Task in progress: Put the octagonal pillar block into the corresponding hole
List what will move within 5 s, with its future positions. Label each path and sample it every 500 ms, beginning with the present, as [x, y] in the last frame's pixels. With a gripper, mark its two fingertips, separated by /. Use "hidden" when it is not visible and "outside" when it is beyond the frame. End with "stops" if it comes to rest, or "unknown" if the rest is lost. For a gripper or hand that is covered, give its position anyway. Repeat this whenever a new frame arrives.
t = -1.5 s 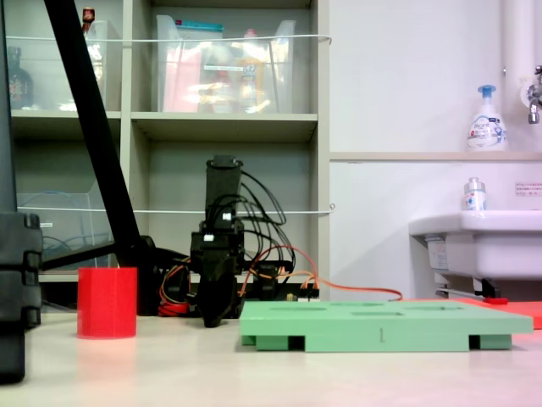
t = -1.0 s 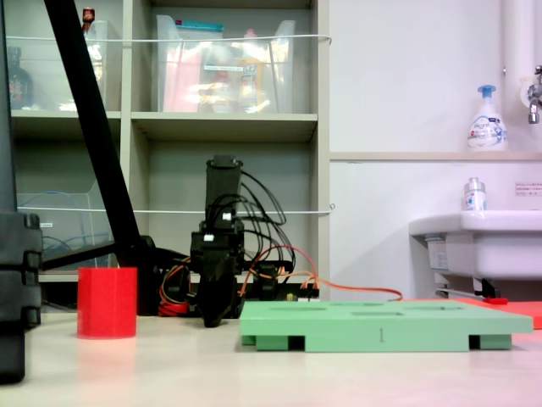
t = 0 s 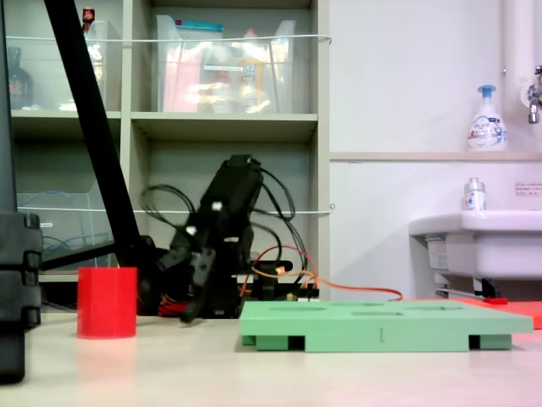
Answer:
red octagonal pillar block: [107, 303] [107, 303] [107, 303] [107, 303] [107, 303] [107, 303] [109, 302] [112, 299] [122, 290] [173, 258] [264, 243]
black robot gripper: [146, 304]/[186, 321] [132, 243]/[194, 273] [118, 183]/[202, 225] [83, 225]/[174, 270] [57, 249]/[150, 299] [43, 269]/[146, 312] [65, 286]/[142, 306] [75, 282]/[146, 300] [93, 270]/[156, 287] [152, 235]/[210, 251] [239, 229]/[300, 233]

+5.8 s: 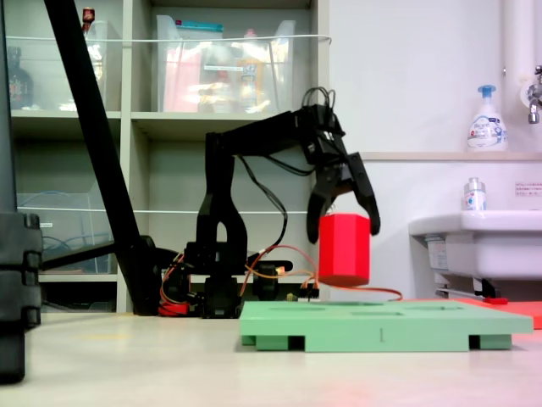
red octagonal pillar block: [344, 250] [351, 258] [354, 265] [356, 268] [357, 271] [359, 275] [358, 283] [357, 291] [357, 299] stops
black robot gripper: [313, 242]/[374, 234] [321, 250]/[382, 243] [324, 256]/[385, 249] [326, 259]/[387, 253] [327, 263]/[389, 257] [329, 266]/[390, 261] [322, 274]/[389, 271] [316, 283]/[388, 282] [310, 291]/[387, 292] [288, 240]/[382, 254] [254, 210]/[310, 216]

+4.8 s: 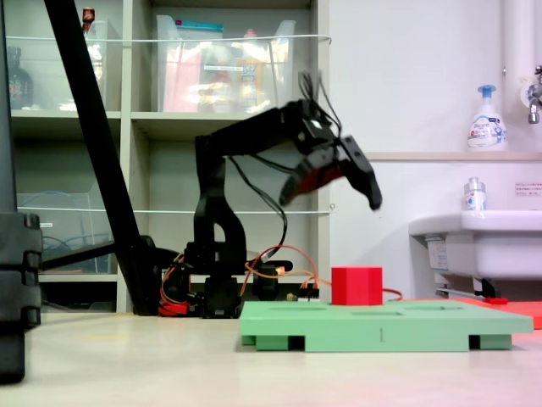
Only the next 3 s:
black robot gripper: [282, 204]/[375, 209] [212, 219]/[212, 225] [208, 271]/[209, 276] [209, 315]/[211, 316] [208, 325]/[211, 326] stops

